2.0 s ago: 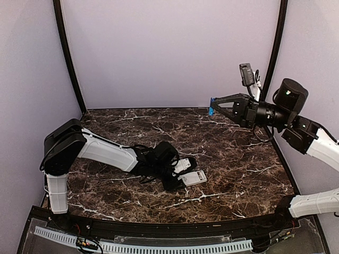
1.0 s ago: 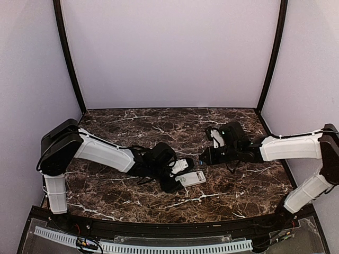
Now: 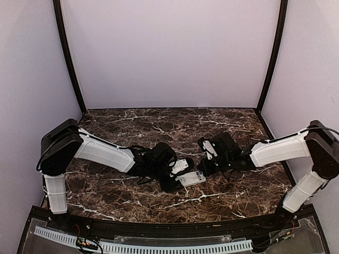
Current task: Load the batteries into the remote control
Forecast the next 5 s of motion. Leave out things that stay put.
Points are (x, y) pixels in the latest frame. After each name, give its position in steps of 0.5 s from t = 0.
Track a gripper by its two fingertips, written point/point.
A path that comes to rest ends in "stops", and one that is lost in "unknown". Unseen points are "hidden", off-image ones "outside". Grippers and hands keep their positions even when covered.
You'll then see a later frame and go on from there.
blue battery: (201, 173) (201, 175) (201, 176) hidden hidden hidden hidden hidden hidden (200, 181) (200, 164)
robot's left gripper: (176, 177)/(181, 188) (176, 177)/(181, 188) (177, 177)/(181, 187) (177, 177)/(181, 187) (177, 177)/(181, 187) (175, 177)/(180, 187) (173, 174)/(179, 187) (173, 174)/(178, 187) (173, 175)/(178, 187) (173, 175)/(178, 187) (170, 173)/(175, 186)
robot's right gripper: (198, 167)/(199, 167) (199, 171)/(199, 170) (200, 173)/(201, 173) (200, 174)/(201, 174) (199, 173)/(200, 173) (199, 174)/(200, 174) (199, 176)/(200, 176) (199, 176)/(200, 176) (197, 179)/(198, 179) (198, 182)/(199, 182) (199, 165)/(199, 165)

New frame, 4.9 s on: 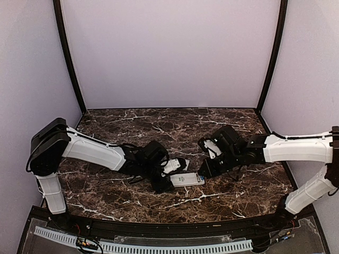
blue battery: (201, 177) (196, 126) (192, 123) (190, 125) (190, 125) (189, 127) hidden hidden (188, 133) (193, 149) (198, 164)
robot's left gripper: (169, 176)/(174, 189) (182, 139)/(189, 150) (189, 134)/(194, 141) (191, 130)/(196, 136) (192, 130)/(193, 132) (192, 133)/(193, 134) (192, 133)/(193, 135) (192, 134)/(193, 136) (191, 135)/(192, 137) (182, 134)/(192, 151) (165, 172)/(171, 191)
robot's right gripper: (199, 173)/(200, 173) (196, 124)/(196, 124) (191, 120)/(192, 120) (189, 123)/(190, 123) (188, 124)/(189, 123) (190, 120)/(194, 117) (186, 126)/(189, 124) (186, 124)/(189, 122) (186, 125)/(187, 124) (191, 126)/(192, 126) (196, 157)/(197, 157)

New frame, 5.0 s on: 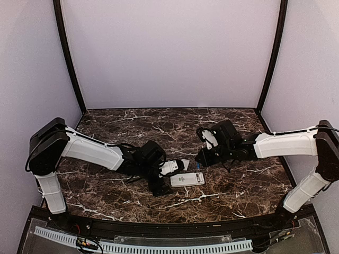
blue battery: (198, 165) (201, 173) (201, 176) (201, 178) (201, 178) (201, 179) (203, 181) hidden hidden hidden (203, 184)
robot's left gripper: (165, 173)/(171, 192) (170, 173)/(175, 191) (173, 176)/(176, 188) (174, 177)/(176, 187) (174, 177)/(176, 187) (174, 176)/(177, 187) (187, 176)/(188, 192) (200, 183)/(198, 195) (202, 186)/(201, 195) (202, 176)/(202, 192) (199, 171)/(200, 189)
robot's right gripper: (196, 158)/(197, 158) (198, 167)/(199, 167) (198, 169)/(199, 169) (199, 171)/(200, 171) (198, 173)/(199, 173) (199, 174)/(200, 173) (200, 175)/(201, 175) (201, 175)/(202, 175) (201, 175)/(202, 175) (202, 177)/(203, 177) (202, 178)/(203, 178)

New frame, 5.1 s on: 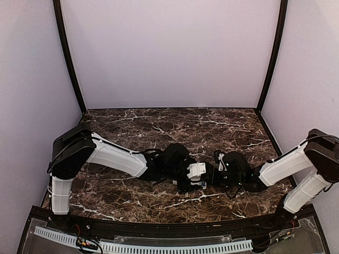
robot's left gripper: (200, 170)/(202, 188) (199, 175)/(199, 192) (199, 175)/(199, 191) (199, 175)/(199, 192) (199, 175)/(199, 191) (199, 175)/(199, 190) (199, 175)/(199, 190) (192, 172)/(192, 189) (188, 174)/(188, 188) stops
robot's right gripper: (202, 178)/(203, 178) (203, 179)/(204, 179) (204, 179)/(206, 179) (205, 179)/(207, 180) (206, 181)/(207, 181) (209, 182)/(213, 182) (214, 172)/(218, 172) (211, 165)/(215, 165) (209, 168)/(211, 168) (207, 173)/(208, 173) (206, 176)/(207, 176)

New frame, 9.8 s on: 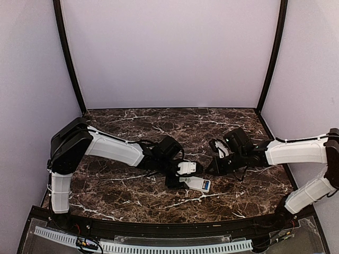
white battery cover: hidden hidden (184, 165) (184, 165) (183, 166) (183, 152) (182, 122) (183, 105) (180, 101) (178, 102) (177, 104)
robot's left gripper: (188, 174)/(187, 188) (187, 173)/(187, 188) (179, 156)/(183, 174) (158, 150)/(169, 163) (158, 147)/(169, 161) (157, 146)/(170, 159) (160, 127)/(173, 134) (169, 110)/(178, 118) (174, 103)/(183, 108) (177, 103)/(181, 105) (175, 102)/(177, 103)
robot's right gripper: (206, 171)/(206, 171) (207, 180)/(207, 180) (194, 154)/(200, 153) (185, 159)/(190, 154) (185, 163)/(186, 162) (184, 153)/(184, 153) (187, 121)/(187, 121) (189, 101)/(189, 101) (187, 100)/(187, 100) (183, 104)/(183, 104) (183, 103)/(184, 104)

